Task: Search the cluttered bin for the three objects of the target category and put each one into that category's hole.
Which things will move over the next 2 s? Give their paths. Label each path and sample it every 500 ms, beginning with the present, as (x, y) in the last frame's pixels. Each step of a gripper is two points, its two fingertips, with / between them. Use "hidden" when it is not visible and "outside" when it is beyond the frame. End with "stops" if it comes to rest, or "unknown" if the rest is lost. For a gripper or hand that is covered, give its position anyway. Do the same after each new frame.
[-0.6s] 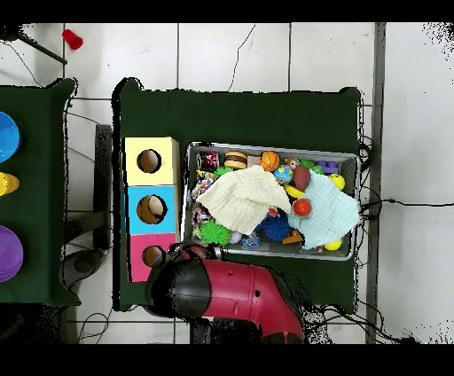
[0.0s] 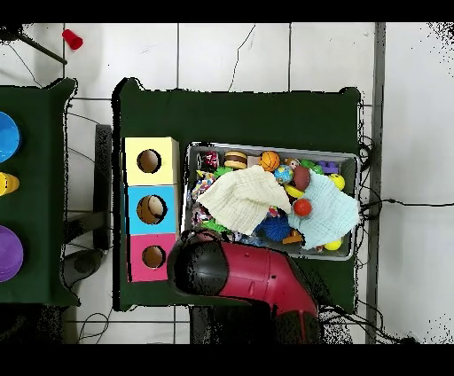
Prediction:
gripper: (203, 233)/(220, 233) (221, 220)/(237, 221) (240, 209)/(255, 211) (254, 199)/(270, 201) (271, 190)/(286, 192)

